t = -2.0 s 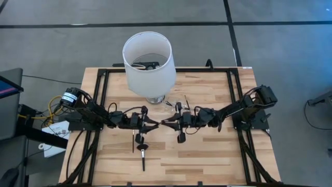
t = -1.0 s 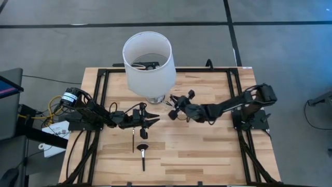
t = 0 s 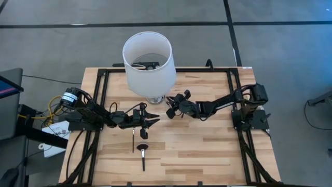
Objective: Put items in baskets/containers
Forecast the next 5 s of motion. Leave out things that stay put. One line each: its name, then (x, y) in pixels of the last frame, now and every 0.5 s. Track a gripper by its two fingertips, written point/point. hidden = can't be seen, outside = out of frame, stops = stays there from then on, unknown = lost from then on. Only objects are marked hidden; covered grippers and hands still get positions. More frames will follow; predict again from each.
thin black makeup brush: (133, 141) (133, 141) (133, 141) (133, 141) (133, 141) (134, 141) (129, 139) (126, 136) (133, 130) stops
robot's left gripper: (160, 116)/(160, 119) (160, 119)/(160, 121) (159, 127)/(159, 131) (149, 116)/(151, 121) (136, 129)/(138, 132) (131, 132)/(133, 135) (133, 129)/(135, 131) (133, 128)/(133, 128) (141, 123)/(141, 123) (143, 123)/(143, 123) (139, 122)/(140, 125)
robot's right gripper: (168, 99)/(169, 98) (168, 106)/(170, 103) (167, 116)/(169, 109) (167, 115)/(169, 108) (166, 109)/(169, 103) (165, 109)/(167, 102) (165, 109)/(167, 102) (165, 109)/(167, 103) (164, 111)/(166, 105) (156, 126)/(157, 120) (153, 128)/(153, 123)

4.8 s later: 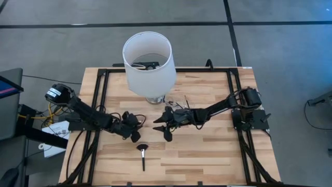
thin black makeup brush: (133, 131) (132, 129) (132, 129) (132, 129) (136, 126) (137, 124) stops
robot's right gripper: (153, 128)/(153, 123) (152, 125)/(153, 120) (152, 122)/(153, 117) (148, 124)/(149, 119) (152, 131)/(152, 125) (155, 130)/(156, 123) (162, 126)/(162, 120) (150, 126)/(149, 119) (144, 127)/(143, 120) (144, 128)/(143, 125) (144, 127)/(143, 125)

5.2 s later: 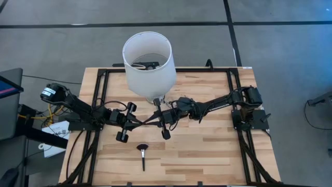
thin black makeup brush: (136, 123) (142, 125) (169, 112) (174, 107) stops
black fan makeup brush: (143, 156) (143, 156) (143, 156) (143, 156) (143, 156) (143, 156) (143, 157) (144, 160) (143, 158) (155, 138) (155, 133)
robot's left gripper: (143, 123)/(142, 124) (144, 119)/(143, 122) (144, 115)/(144, 119) (144, 116)/(144, 120) (147, 118)/(146, 122) (149, 128)/(148, 130) (142, 141)/(141, 144) (143, 145)/(142, 151) (144, 146)/(144, 148) (149, 129)/(149, 129) (150, 124)/(150, 124)
robot's right gripper: (143, 125)/(143, 124) (143, 125)/(143, 124) (168, 108)/(168, 108) (174, 103)/(174, 103) (173, 104)/(174, 102) (163, 116)/(165, 110) (161, 131)/(162, 125) (162, 130)/(162, 125) (160, 129)/(161, 124) (153, 133)/(155, 129) (155, 134)/(158, 128)

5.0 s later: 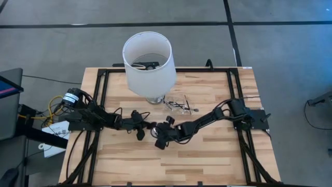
black fan makeup brush: (155, 133) (155, 133) (164, 126) (179, 116) (192, 105) (176, 114) (161, 121) (157, 123) stops
robot's left gripper: (150, 124)/(150, 124) (150, 124)/(150, 124) (151, 123)/(151, 124) (148, 118)/(149, 121) (149, 120)/(149, 123) (152, 118)/(152, 121) (154, 118)/(154, 122) (154, 120)/(153, 124) stops
robot's right gripper: (155, 134)/(158, 128) (155, 135)/(158, 129) (158, 132)/(159, 131) (169, 119)/(170, 117) (191, 105)/(192, 104) (172, 117)/(173, 115) (156, 123)/(156, 121) (153, 123)/(153, 122) (153, 124)/(153, 123) (152, 122)/(152, 121) (150, 122)/(151, 121)

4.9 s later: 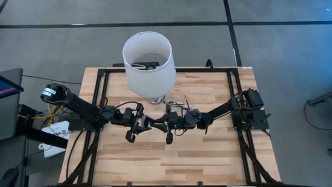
thin black makeup brush: (174, 106) (174, 106) (174, 106) (174, 106) (174, 106) (174, 106) (174, 106) (174, 106) (174, 106) (177, 101) (177, 100)
black fan makeup brush: (154, 124) (156, 121) (157, 118) (157, 115) (157, 114) (157, 114) (165, 110) (173, 107) (177, 106) stops
robot's left gripper: (154, 121)/(152, 129) (154, 120)/(152, 129) (153, 116)/(152, 123) (154, 111)/(153, 119) (153, 109)/(154, 115) (154, 111)/(154, 113) (162, 109)/(162, 110) (172, 108)/(173, 109) (175, 105)/(176, 107) (174, 105)/(177, 109) (156, 111)/(157, 117)
robot's right gripper: (150, 123)/(150, 121) (152, 121)/(153, 119) (154, 117)/(155, 116) (154, 114)/(154, 113) (153, 115)/(153, 113) (153, 115)/(154, 110) (184, 111)/(191, 105) (188, 116)/(192, 112) (188, 115)/(192, 111) (188, 115)/(192, 111) (191, 119)/(194, 115)

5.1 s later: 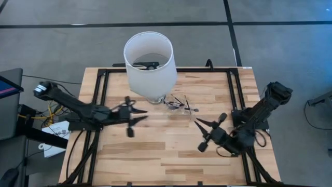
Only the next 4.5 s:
robot's left gripper: (149, 112)/(149, 116) (129, 106)/(129, 106) (132, 98)/(132, 98) (131, 98)/(131, 98) (130, 98)/(130, 98) (131, 98)/(131, 98) (131, 98)/(131, 98) (127, 96)/(127, 96) (122, 94)/(122, 94) (123, 96)/(123, 96)
robot's right gripper: (195, 121)/(196, 118) (204, 117)/(204, 117) (194, 112)/(194, 112) (204, 109)/(204, 109) (209, 112)/(209, 112) stops

